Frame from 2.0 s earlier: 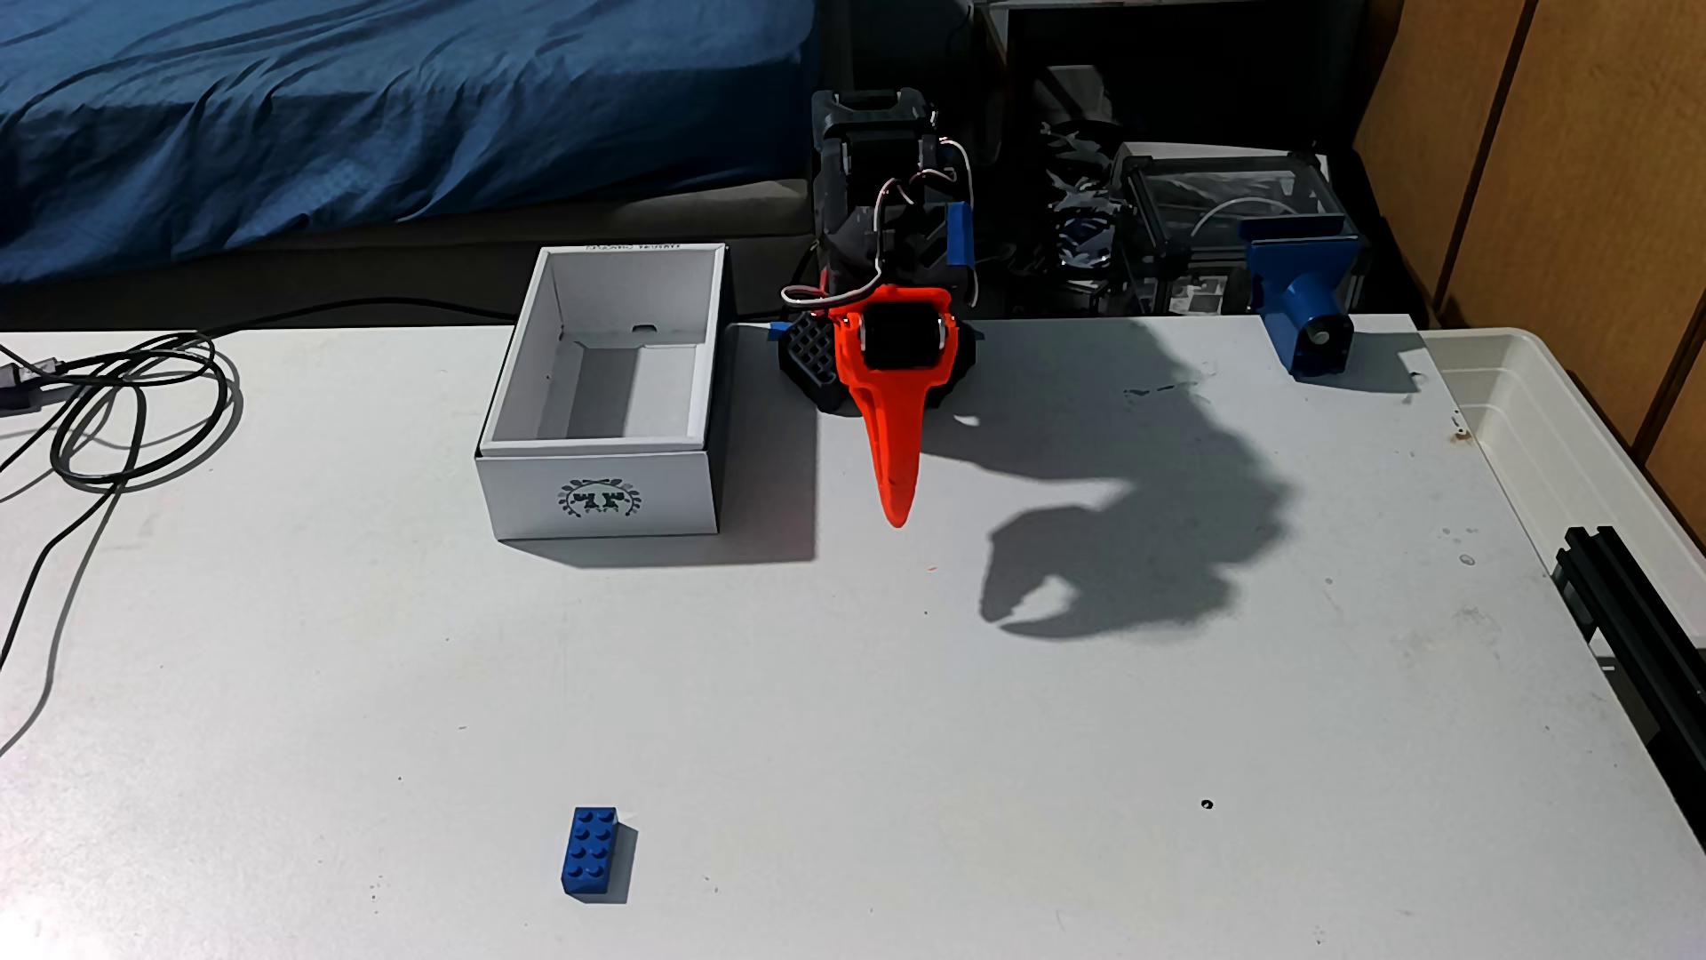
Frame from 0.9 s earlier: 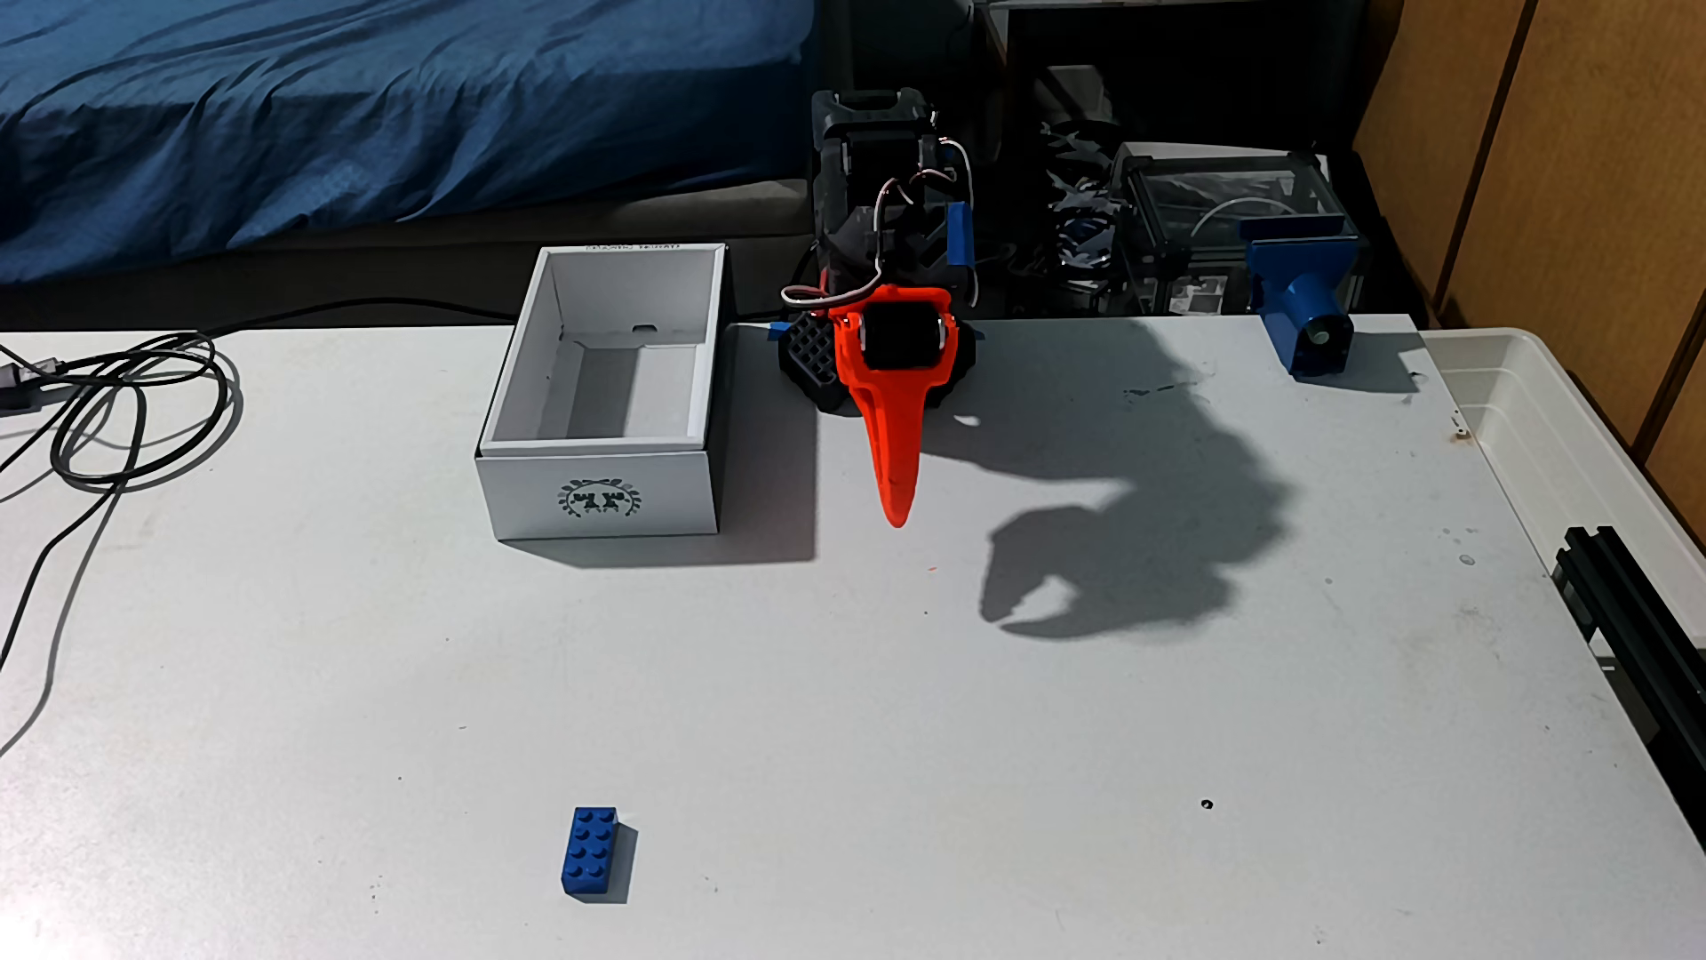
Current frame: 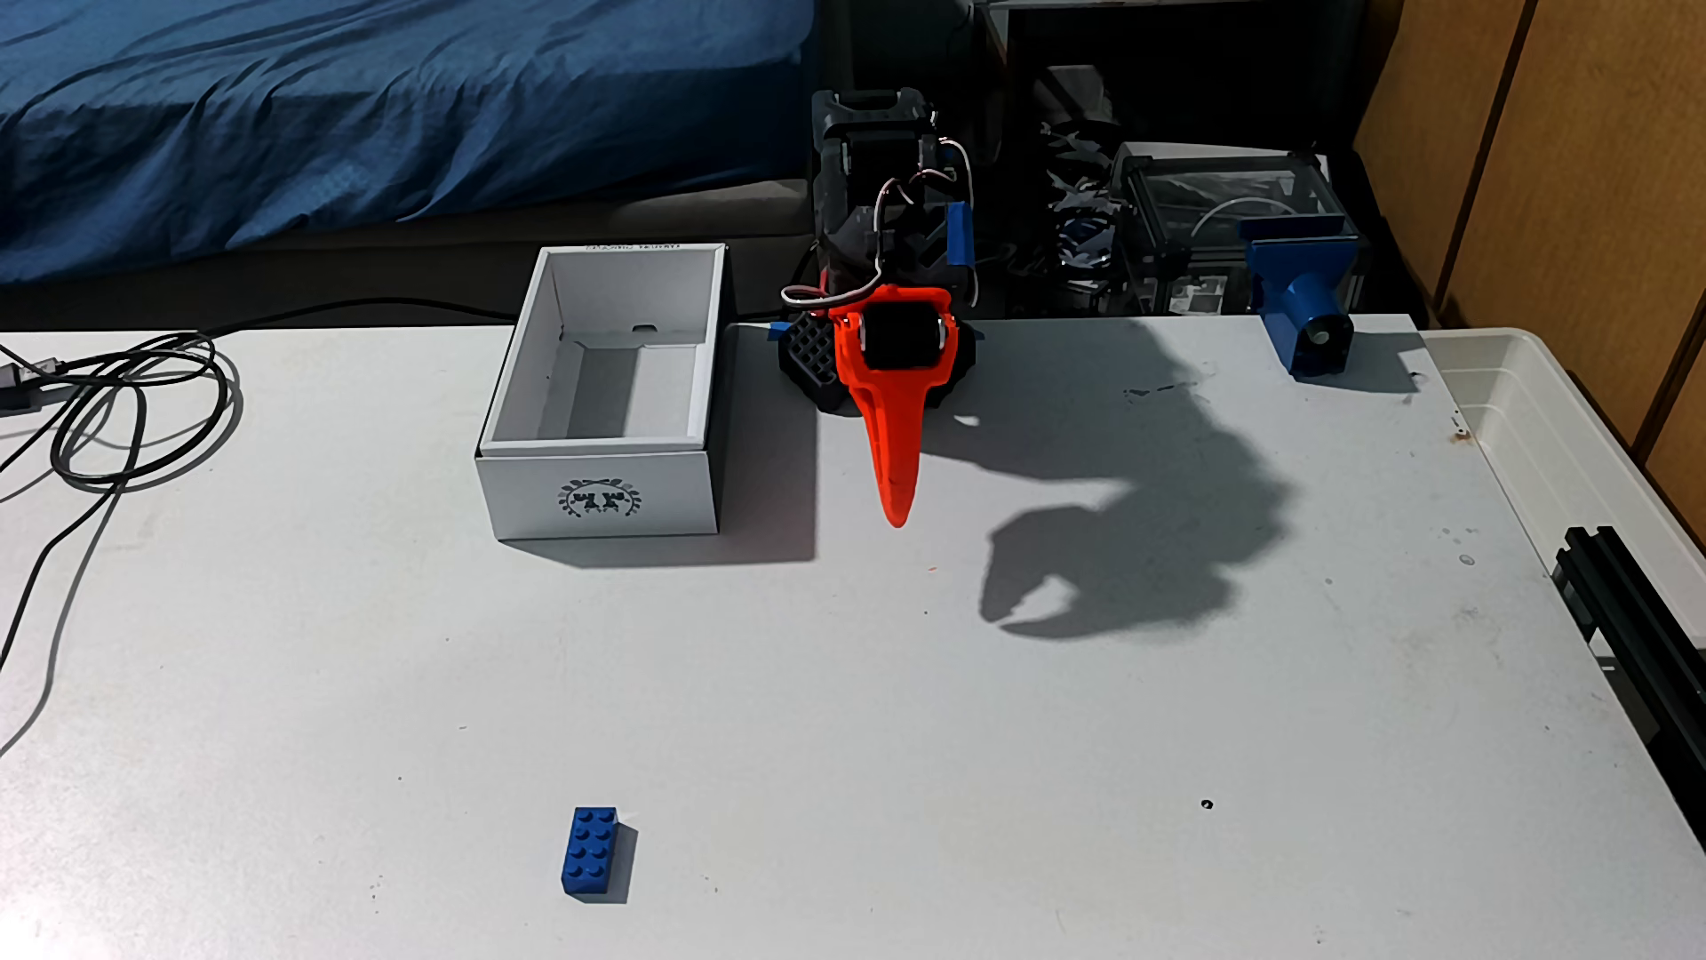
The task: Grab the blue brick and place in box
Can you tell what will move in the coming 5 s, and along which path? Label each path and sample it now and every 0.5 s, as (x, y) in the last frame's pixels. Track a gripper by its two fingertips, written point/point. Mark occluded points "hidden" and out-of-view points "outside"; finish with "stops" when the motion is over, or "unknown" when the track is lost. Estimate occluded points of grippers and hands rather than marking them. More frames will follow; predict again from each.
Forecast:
gripper: (900, 528)/(900, 528) (900, 528)/(900, 528) (900, 528)/(900, 528) (900, 528)/(900, 528) (900, 528)/(900, 528) (900, 528)/(900, 528) (858, 501)/(858, 501) (658, 374)/(658, 374) (558, 275)/(558, 275) (548, 254)/(548, 254) (486, 384)/(486, 384)

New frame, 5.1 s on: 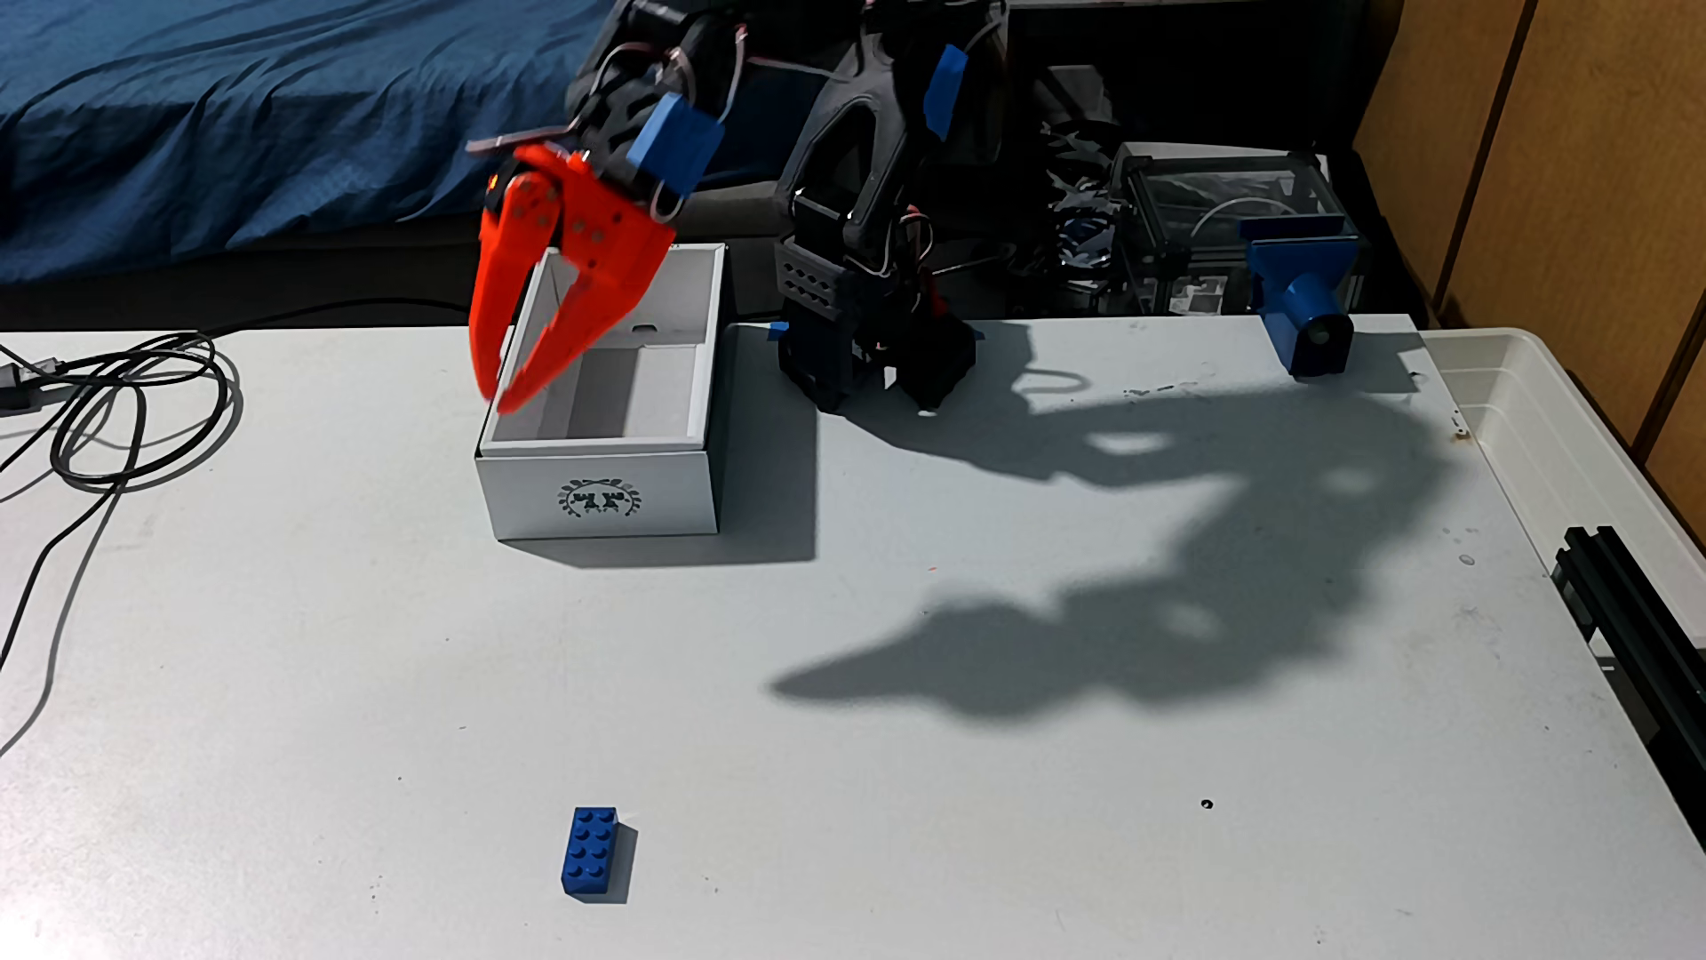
gripper: (483, 414)/(483, 414) (544, 519)/(544, 519) (537, 600)/(537, 600) (557, 705)/(555, 705) (569, 773)/(514, 767) (606, 817)/(493, 811) (655, 839)/(534, 838) (654, 852)/(534, 851) (641, 844)/(524, 842) (641, 844)/(524, 842) (637, 869)/(519, 868)

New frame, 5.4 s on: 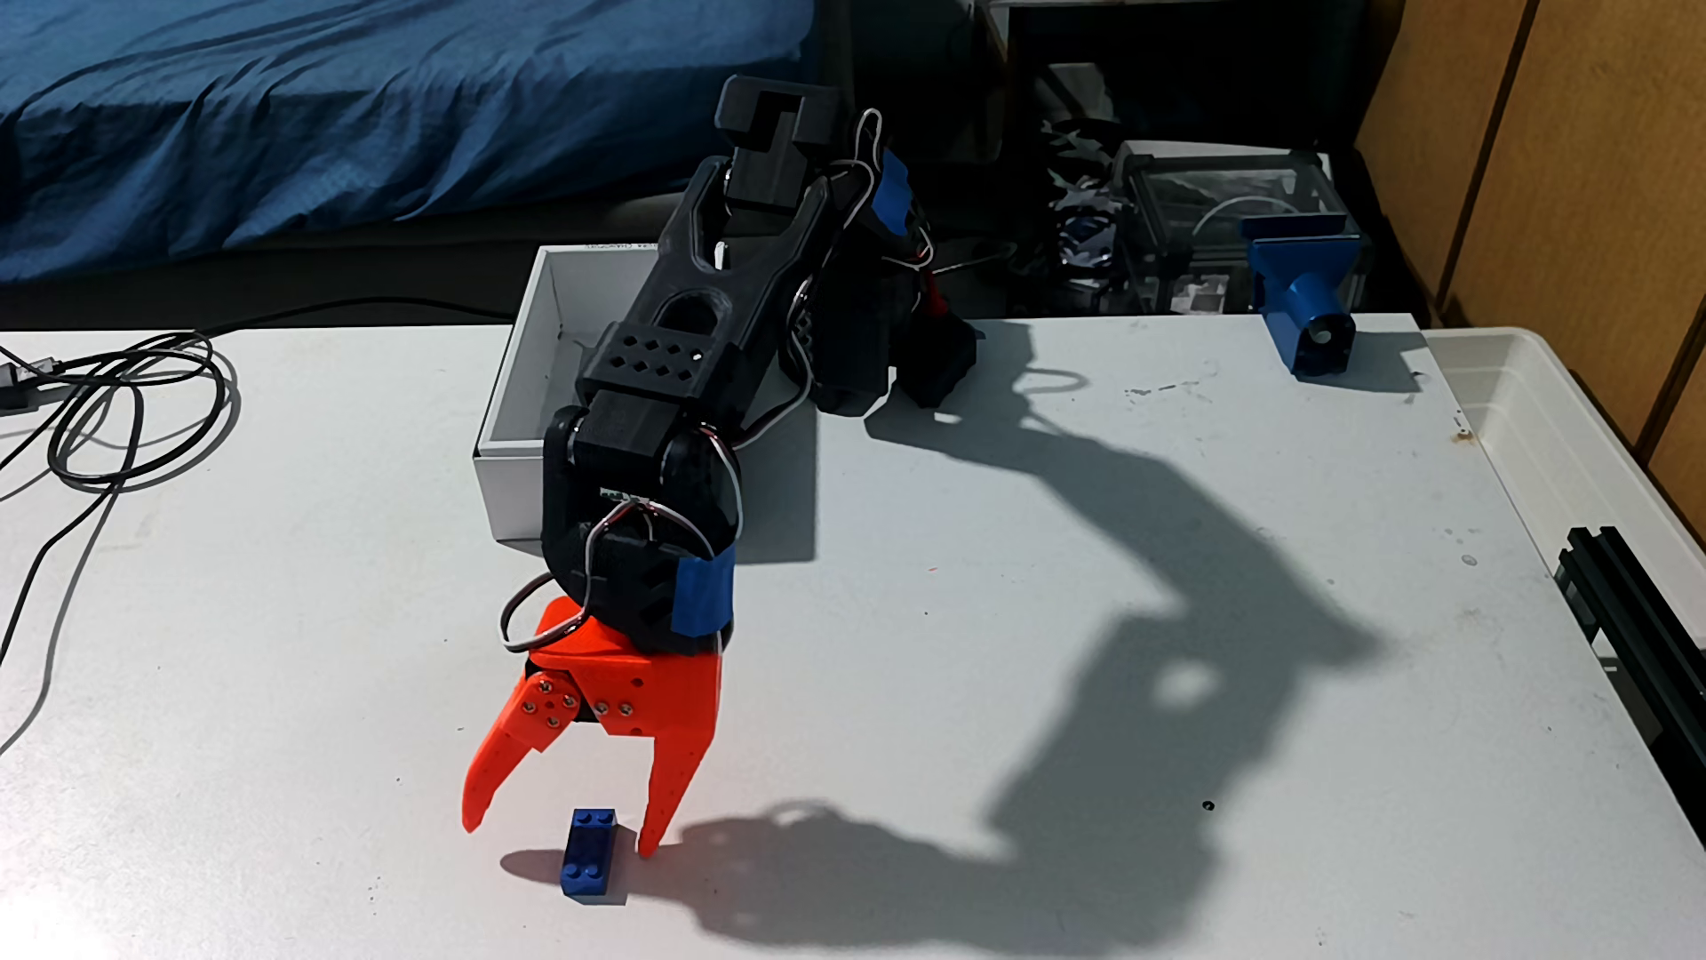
blue toy brick: (589, 851) (589, 851) (606, 853) (610, 853) (541, 701) (466, 469) (485, 353) (577, 321) (573, 348) (580, 366) (598, 407)
gripper: (631, 864)/(514, 863) (629, 857)/(544, 856) (627, 855)/(602, 854) (625, 855)/(606, 854) (566, 703)/(547, 701) (495, 467)/(477, 465) (515, 352)/(498, 352) (594, 312)/(578, 313) (581, 351)/(566, 352) (580, 344)/(564, 344) (580, 345)/(553, 345)

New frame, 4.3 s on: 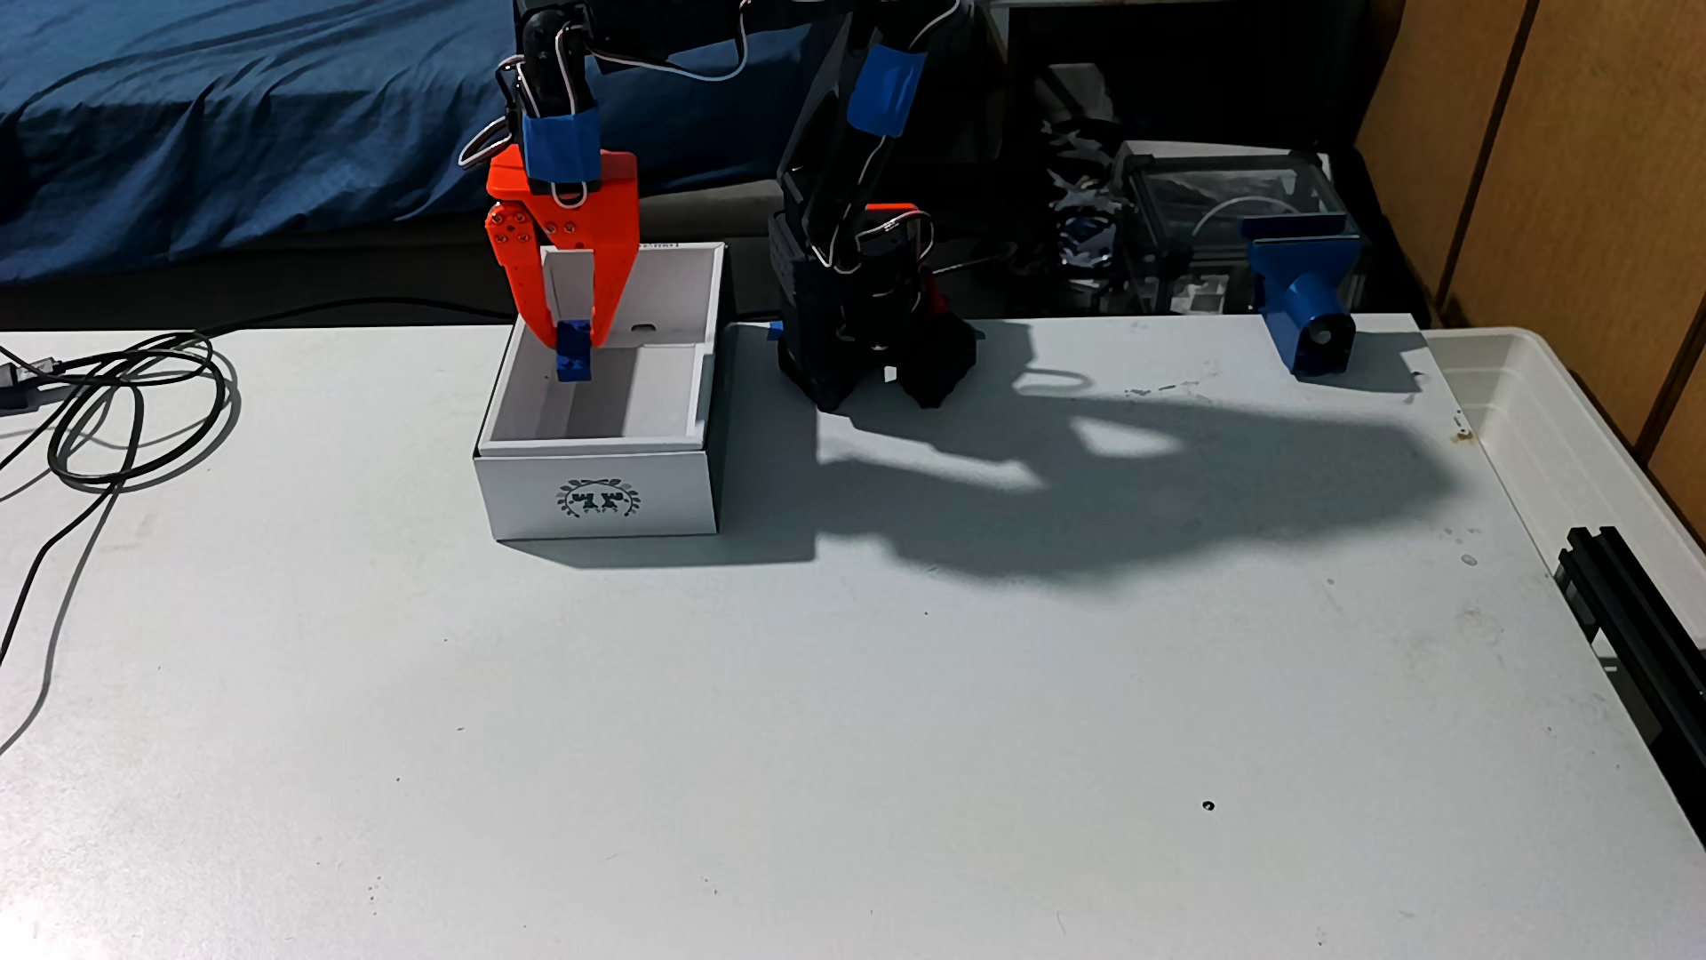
blue toy brick: (573, 349) (591, 391) (605, 424) stops
gripper: (581, 347)/(565, 347) (580, 345)/(555, 345) (576, 336)/(550, 335) (537, 311)/(533, 310) (603, 323)/(602, 323) (747, 429)/(746, 429) (844, 490)/(844, 490) (933, 503)/(933, 503) (932, 522)/(932, 522) stops

